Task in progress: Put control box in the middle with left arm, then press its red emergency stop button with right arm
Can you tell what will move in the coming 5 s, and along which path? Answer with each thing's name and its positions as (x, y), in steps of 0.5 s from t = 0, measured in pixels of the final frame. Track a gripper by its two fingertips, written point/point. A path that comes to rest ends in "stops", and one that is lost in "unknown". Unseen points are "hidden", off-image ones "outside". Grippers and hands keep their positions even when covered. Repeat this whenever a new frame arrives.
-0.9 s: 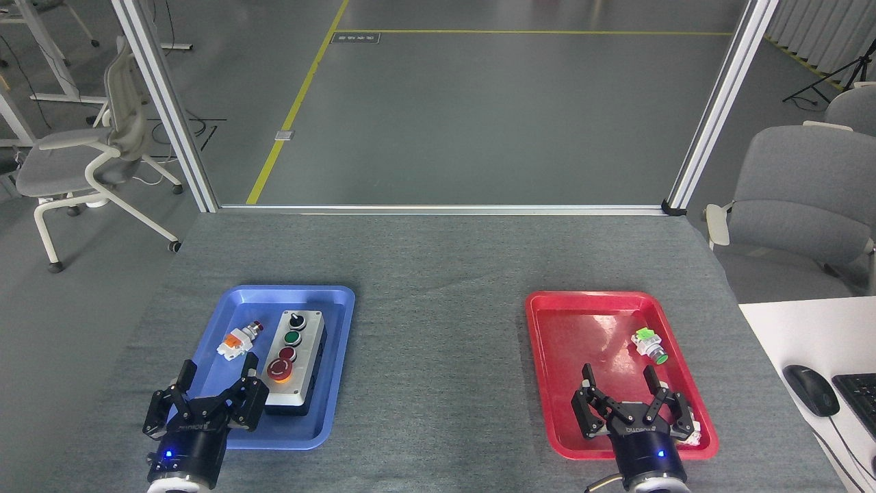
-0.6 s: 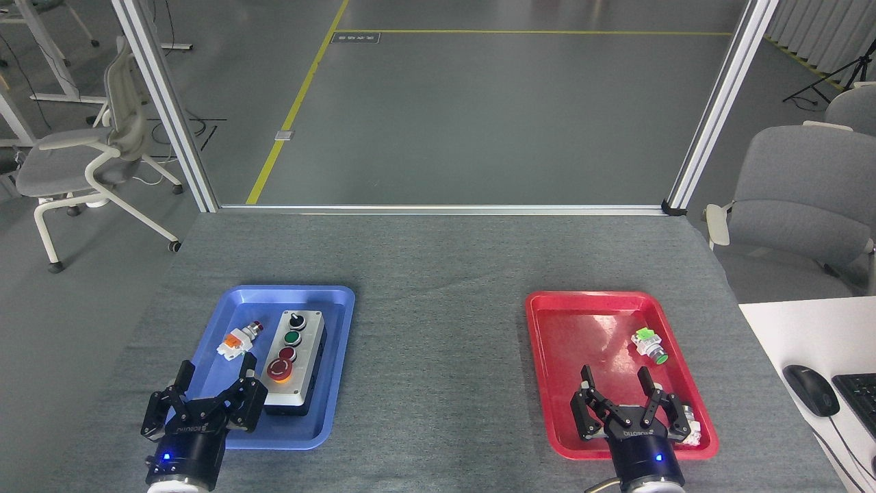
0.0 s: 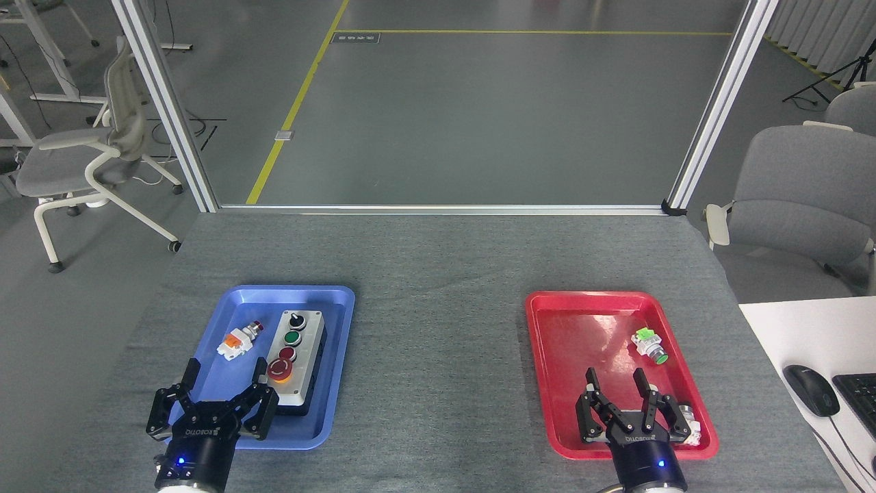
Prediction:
white control box with buttons: (293, 360) (293, 360) (293, 360) (291, 357) (290, 357) (292, 355) (301, 339) (344, 300) (445, 355) (444, 360) (446, 367)
robot's left gripper: (195, 359)/(256, 357) (234, 395)/(293, 395) (260, 395)/(313, 392) (243, 391)/(297, 386) (244, 384)/(296, 379) (267, 366)/(296, 364) (290, 345)/(290, 345) (341, 315)/(341, 315) (438, 365)/(438, 365) (422, 374)/(453, 382) (412, 375)/(462, 387)
robot's right gripper: (640, 372)/(585, 373) (635, 372)/(581, 374) (631, 372)/(577, 372) (631, 367)/(576, 368) (639, 365)/(583, 364) (636, 370)/(581, 369) (649, 363)/(591, 363) (646, 365)/(589, 364) (647, 363)/(590, 363) (646, 362)/(589, 362) (624, 355)/(598, 356)

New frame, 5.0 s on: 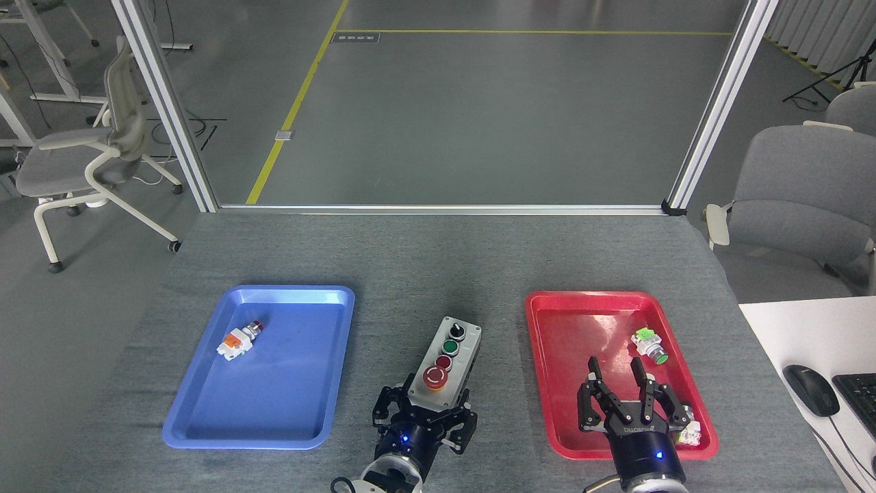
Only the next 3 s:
white control box with buttons: (446, 367) (427, 367) stops
robot's left gripper: (412, 375)/(462, 387) (343, 388)/(393, 401) (218, 346)/(275, 347) (173, 323)/(224, 312) (176, 332)/(226, 320) (188, 337)/(239, 327) (192, 337)/(246, 331)
robot's right gripper: (623, 355)/(598, 356) (587, 357)/(587, 357) (517, 350)/(517, 350) (437, 347)/(437, 347) (407, 358)/(407, 358) (408, 369)/(408, 369) (516, 324)/(463, 334)

